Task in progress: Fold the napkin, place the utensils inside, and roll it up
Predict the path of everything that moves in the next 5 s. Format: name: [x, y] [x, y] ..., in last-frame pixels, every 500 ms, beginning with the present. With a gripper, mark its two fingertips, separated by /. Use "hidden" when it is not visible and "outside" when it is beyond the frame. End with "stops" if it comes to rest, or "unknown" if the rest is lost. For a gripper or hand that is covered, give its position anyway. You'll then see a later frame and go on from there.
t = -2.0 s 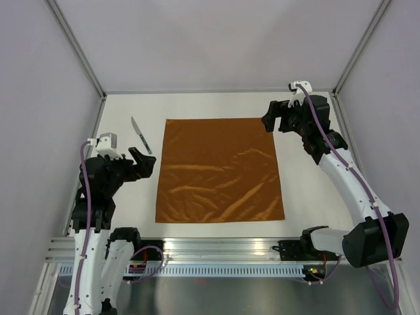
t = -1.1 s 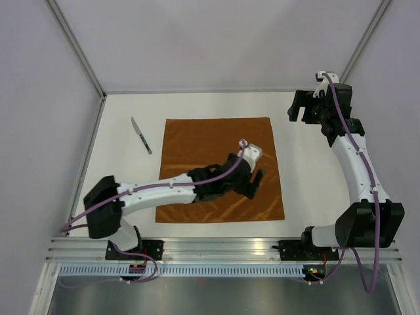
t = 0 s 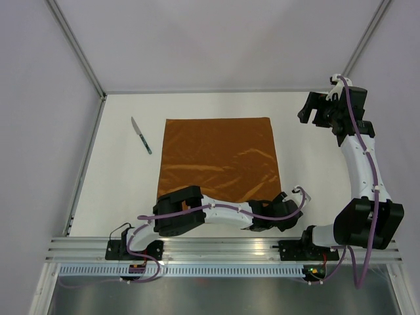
brown cloth napkin: [220, 171] [221, 171] [221, 171] [213, 166] [206, 160] [201, 156] [198, 154] stops
robot's left gripper: [280, 209]/[288, 219] [283, 212]/[285, 213] [283, 202]/[283, 202] [249, 155]/[249, 155] [211, 139]/[211, 139] [193, 126]/[193, 126] [184, 122]/[184, 122] [178, 112]/[178, 112] [174, 114]/[174, 114] stops
robot's right gripper: [300, 114]/[321, 116] [300, 114]/[320, 117] [298, 116]/[318, 118] [297, 116]/[316, 118] [295, 117]/[314, 119] [293, 121]/[311, 123] [292, 121]/[310, 123] stops

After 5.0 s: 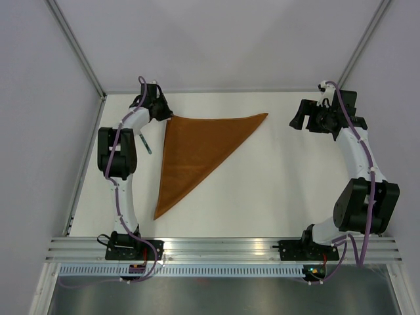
green-handled knife: [141, 135] [141, 135] [141, 135] [141, 135] [141, 135] [143, 138] [174, 139] [205, 144] [215, 157] [215, 159] [215, 161]
robot's left gripper: [173, 115]/[173, 115] [167, 119]/[175, 115] [145, 123]/[156, 117] [141, 140]/[150, 135] [139, 142]/[146, 138] [144, 140]/[144, 140] [166, 133]/[166, 133] [202, 150]/[202, 150] [211, 162]/[211, 162] [211, 164]/[211, 164] [211, 166]/[211, 166]

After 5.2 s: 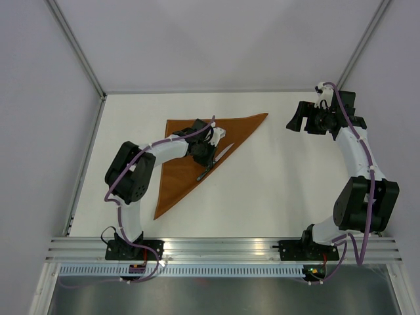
brown cloth napkin: [196, 152] [196, 152] [196, 152] [196, 152] [196, 152] [196, 152] [196, 152] [196, 152] [195, 152] [191, 156] [188, 158]
robot's left gripper: [211, 166]/[211, 166] [210, 165]/[213, 167] [209, 152]/[215, 155] [204, 145]/[212, 147] [202, 148]/[210, 150] [201, 151]/[208, 153] [200, 152]/[207, 153] [199, 151]/[206, 153] [194, 146]/[202, 147] [181, 142]/[190, 142] [174, 145]/[183, 146]
robot's right gripper: [288, 126]/[304, 128] [288, 126]/[304, 128] [280, 127]/[296, 128] [266, 125]/[278, 130] [263, 117]/[273, 122] [263, 114]/[269, 118] [264, 115]/[265, 116] [257, 112]/[258, 112] [242, 105]/[243, 105] [203, 145]/[204, 144] [196, 163]/[196, 163]

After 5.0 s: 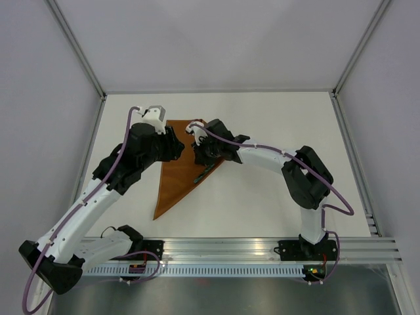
robot's left gripper: [174, 145]/[183, 145] [173, 150]/[183, 150] [173, 150]/[183, 150] [160, 131]/[172, 130] [135, 140]/[147, 137] [133, 145]/[145, 142] [133, 147]/[145, 144] [134, 148]/[146, 145] [136, 150]/[148, 147] stops
robot's right gripper: [196, 161]/[197, 161] [197, 173]/[197, 173] [195, 180]/[201, 172] [178, 192]/[182, 181] [168, 221]/[167, 209] [159, 226]/[157, 215] [155, 223]/[154, 215] [153, 219]/[153, 217] [153, 220]/[153, 215] [152, 221]/[151, 214] [151, 215]/[151, 215]

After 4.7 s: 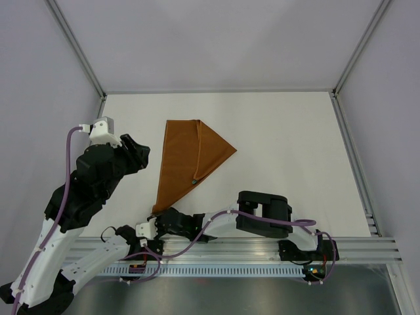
brown cloth napkin: [188, 158] [188, 158] [188, 158] [189, 157] [190, 155] [192, 152] [193, 151] [194, 150] stops
robot's left gripper: [136, 150]/[148, 147] [139, 151]/[151, 148] [140, 150]/[152, 147] [143, 149]/[155, 146] [148, 145]/[160, 143] [153, 142]/[165, 139] [161, 138]/[173, 136] [165, 137]/[177, 135] [167, 138]/[179, 137] [178, 151]/[188, 150] [190, 165]/[198, 165]
robot's right gripper: [151, 217]/[151, 214] [151, 215]/[151, 215] [155, 212]/[155, 212] [156, 193]/[156, 193] [171, 171]/[171, 171] [182, 157]/[182, 157] [191, 147]/[191, 147] [198, 141]/[198, 141] [208, 136]/[208, 136] [216, 141]/[216, 141] [222, 145]/[222, 145]

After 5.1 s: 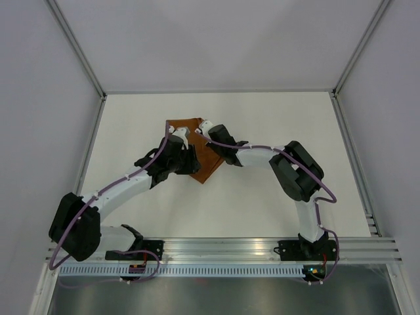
brown cloth napkin: [196, 148] [197, 147] [197, 147] [197, 147] [198, 147] [201, 151] [207, 157] [205, 159] [198, 162] [195, 161] [194, 161]
robot's left gripper: [192, 166]/[200, 166] [197, 170]/[205, 170] [206, 166]/[214, 166] [209, 158]/[218, 159] [213, 157]/[221, 158] [219, 161]/[227, 162] [224, 170]/[231, 173] [220, 167]/[228, 171] [201, 154]/[210, 156] [185, 146]/[194, 146] [169, 140]/[179, 138]
robot's right gripper: [223, 144]/[223, 144] [224, 146]/[231, 140] [228, 137]/[236, 131] [238, 131]/[241, 129] [237, 138]/[239, 137] [240, 144]/[241, 144] [246, 155]/[247, 155] [247, 166]/[247, 166] [232, 174]/[232, 174] [228, 169]/[228, 168] [228, 169]/[230, 159]

